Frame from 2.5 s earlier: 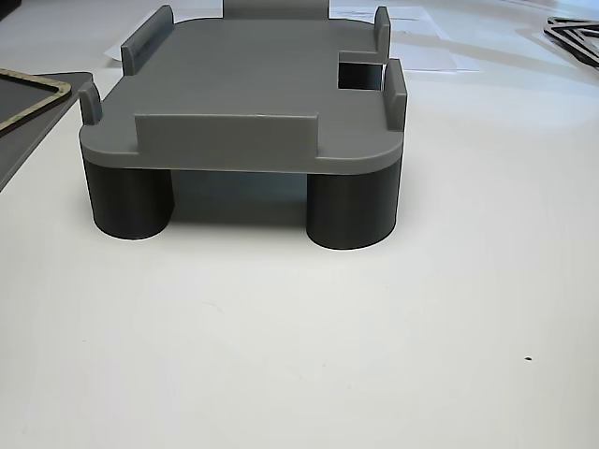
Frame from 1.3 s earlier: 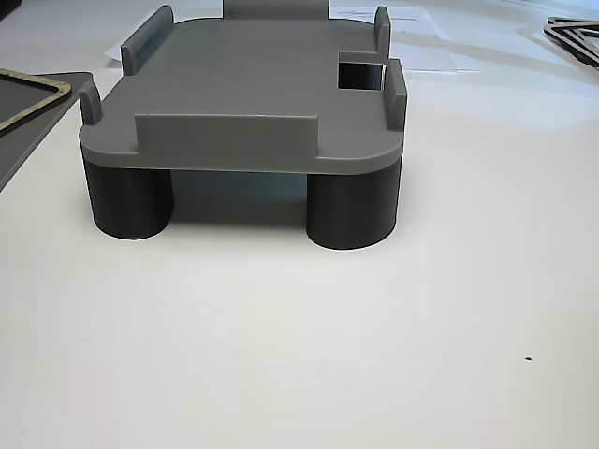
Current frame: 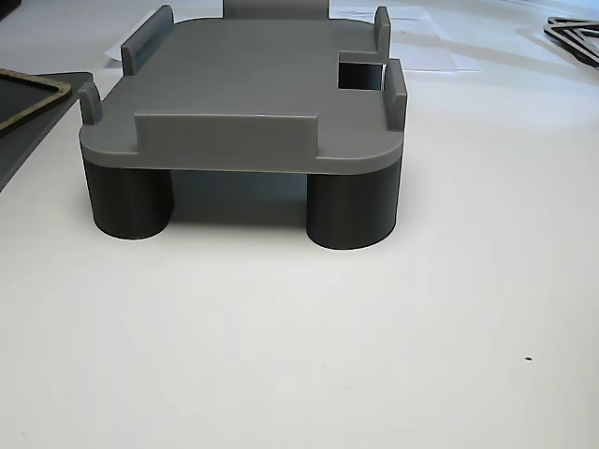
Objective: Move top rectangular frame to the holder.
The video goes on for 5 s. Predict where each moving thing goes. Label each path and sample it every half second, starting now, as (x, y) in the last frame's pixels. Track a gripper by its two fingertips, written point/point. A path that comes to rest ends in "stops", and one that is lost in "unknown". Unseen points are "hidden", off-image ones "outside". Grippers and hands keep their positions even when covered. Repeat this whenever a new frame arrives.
tan and black rectangular frame: (14, 99) (14, 99) (14, 99) (14, 99) (14, 99) (14, 99) (14, 99) (14, 99) (20, 62) (23, 39) hidden
black robot gripper: outside outside (2, 58)/(0, 49) (7, 81)/(0, 70) (15, 109)/(0, 96) (21, 123)/(0, 107) (25, 130)/(1, 113) (25, 127)/(7, 117) (26, 83)/(10, 75) (27, 57)/(11, 50) outside

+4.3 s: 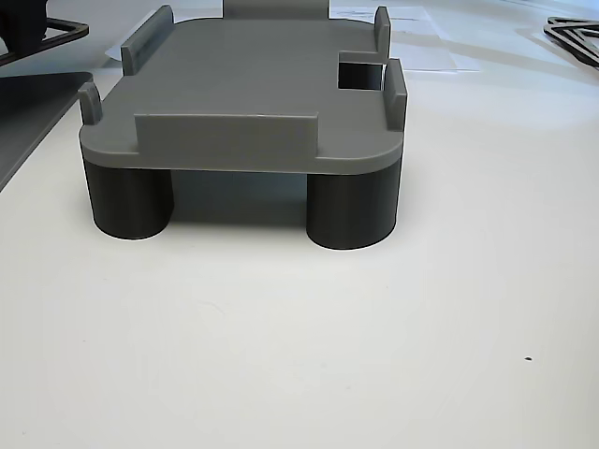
tan and black rectangular frame: (23, 39) hidden hidden hidden hidden hidden (265, 35) (257, 44) (254, 49) (253, 57) (253, 67)
black robot gripper: (27, 57)/(11, 50) outside outside outside outside outside (122, 66)/(149, 59) (116, 73)/(143, 66) (114, 76)/(142, 70) (104, 75)/(148, 69) (89, 70)/(159, 65)

